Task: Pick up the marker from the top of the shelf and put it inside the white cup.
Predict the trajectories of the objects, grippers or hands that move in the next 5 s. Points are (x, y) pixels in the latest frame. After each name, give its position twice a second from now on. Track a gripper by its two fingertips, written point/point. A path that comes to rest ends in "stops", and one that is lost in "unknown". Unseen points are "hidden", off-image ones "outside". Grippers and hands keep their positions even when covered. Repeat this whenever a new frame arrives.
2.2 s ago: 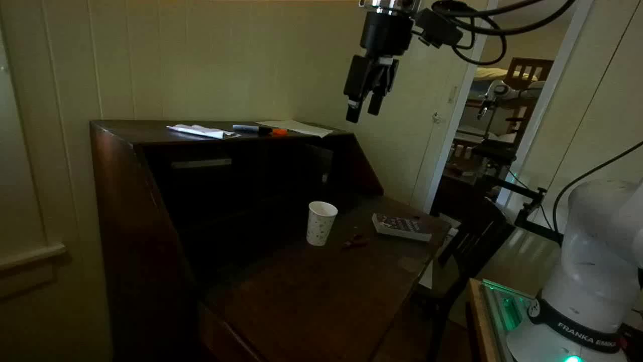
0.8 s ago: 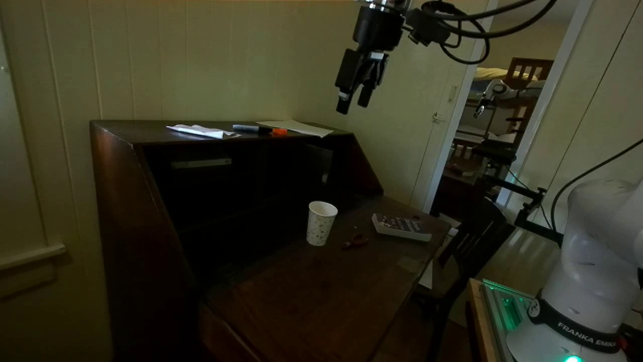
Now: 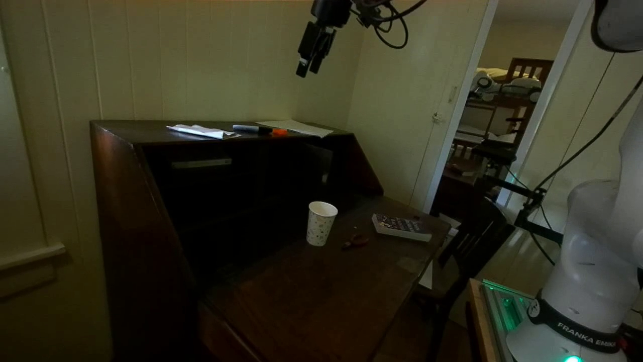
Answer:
gripper: (313, 72)/(301, 76) (297, 66)/(289, 72) (296, 69)/(287, 76) (294, 73)/(285, 80) (286, 83)/(279, 92) (279, 98)/(275, 105) (274, 112)/(269, 119) (268, 120)/(262, 126) (265, 124)/(258, 129) (264, 130)/(259, 133) (258, 123)/(256, 124)

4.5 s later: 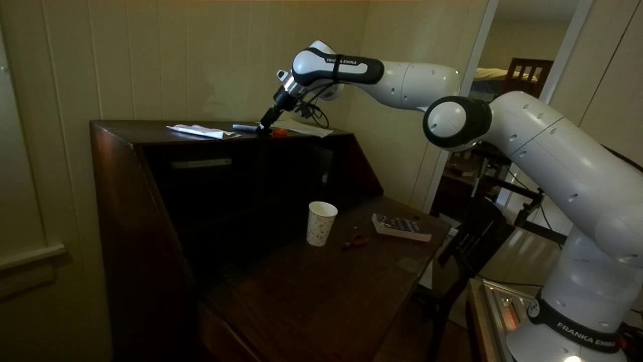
gray marker with black cap: (252, 129) (252, 129) (251, 129) (251, 129) (251, 129) (261, 113) (270, 98) (306, 101) (341, 123) (348, 140) (340, 166)
gripper: (264, 130)/(259, 133) (259, 124)/(256, 124) (263, 121)/(259, 122) (268, 122)/(260, 124) (271, 131)/(265, 133) (268, 129)/(266, 129) (290, 97)/(288, 98) (328, 84)/(326, 85) (361, 110)/(360, 112) (367, 119)/(366, 121) (354, 149)/(353, 151)

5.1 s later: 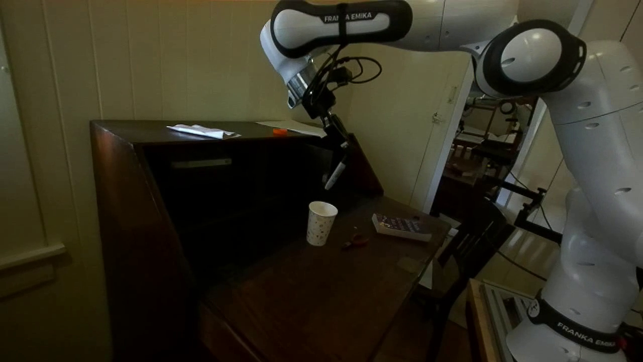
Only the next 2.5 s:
gray marker with black cap: (339, 170) (332, 182) (331, 191) (329, 199) (327, 208) (325, 215)
gripper: (353, 152)/(352, 154) (347, 163)/(347, 165) (343, 173)/(343, 175) (343, 179)/(343, 182) (335, 196)/(335, 199) (333, 197)/(333, 203)

